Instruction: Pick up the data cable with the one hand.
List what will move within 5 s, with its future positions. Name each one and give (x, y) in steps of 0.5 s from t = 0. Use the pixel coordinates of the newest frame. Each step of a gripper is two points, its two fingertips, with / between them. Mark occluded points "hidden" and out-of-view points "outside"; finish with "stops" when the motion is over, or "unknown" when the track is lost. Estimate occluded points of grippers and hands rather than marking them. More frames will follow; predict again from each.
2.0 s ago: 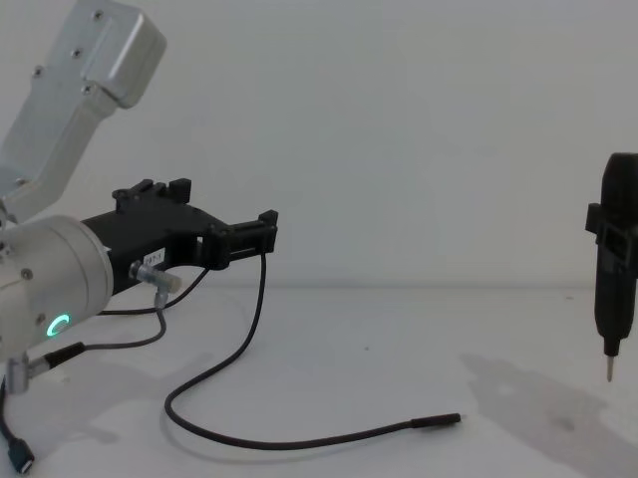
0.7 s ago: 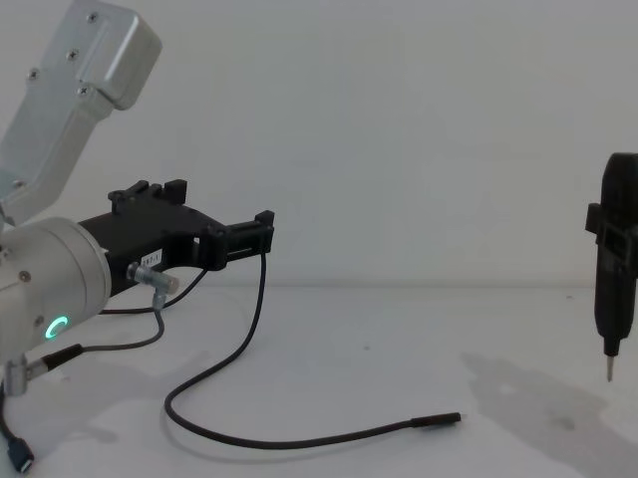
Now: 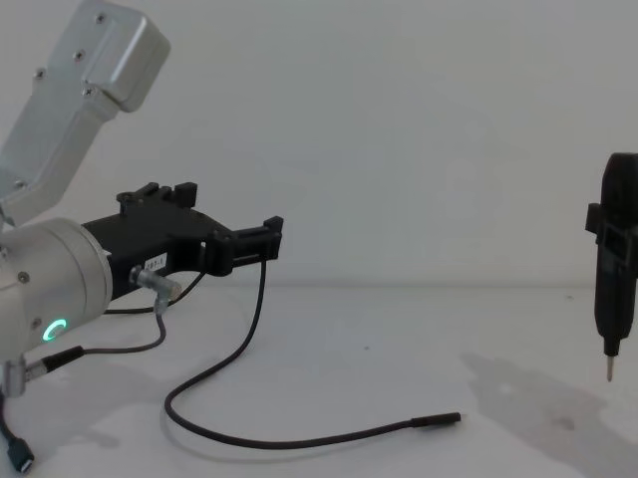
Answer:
black data cable: (235, 356) (235, 356) (235, 356) (235, 356) (235, 356) (235, 356) (232, 355) (229, 353) (223, 350) (222, 345) (224, 331)
black test pen: (616, 257) (616, 257) (616, 257) (616, 257) (616, 257) (616, 257) (616, 257) (616, 257) (616, 257) (613, 246) (597, 201)
left gripper: (275, 225)/(188, 191) (304, 264)/(227, 215) (314, 341)/(253, 276) (316, 410)/(269, 337) (329, 435)/(285, 360) (343, 447)/(298, 372) (342, 440)/(309, 384) (338, 429)/(318, 396) (329, 419)/(322, 403) (330, 404)/(324, 391) (344, 357)/(338, 345)
right gripper: (593, 219)/(610, 215) (593, 219)/(610, 215) (593, 219)/(610, 215) (593, 219)/(610, 215) (593, 219)/(610, 215) (593, 219)/(610, 215) (593, 219)/(610, 215) (593, 219)/(610, 215) (593, 219)/(610, 215) (590, 208)/(607, 204) (578, 161)/(594, 160)

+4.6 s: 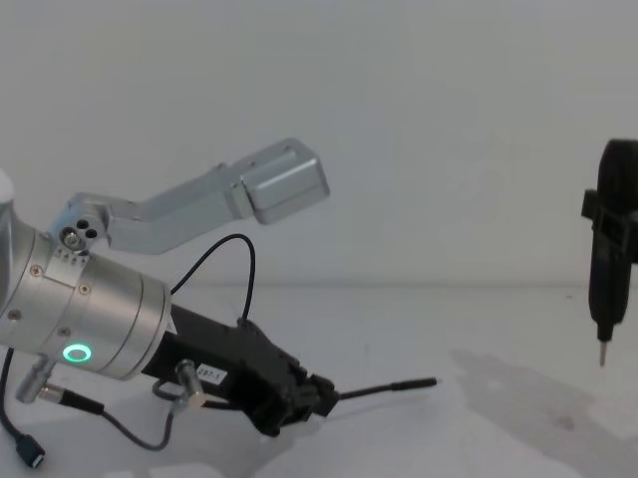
black data cable: (222, 344) (224, 328) (226, 312) (228, 301) stops
black test pen: (612, 243) (593, 191) (575, 139) (558, 97) (547, 69) (541, 68) (541, 74) (540, 79) (539, 82) stops
left gripper: (331, 400)/(325, 387) (347, 347)/(342, 335) (364, 293)/(359, 282) (375, 259)/(370, 248) (376, 254)/(371, 242) stops
right gripper: (589, 205)/(606, 201) (575, 150)/(592, 149) (561, 96)/(577, 98) (549, 50)/(564, 55) (539, 19)/(554, 25) (534, 19)/(549, 25) (535, 26)/(550, 31) (534, 30)/(549, 35) (532, 33)/(547, 38) stops

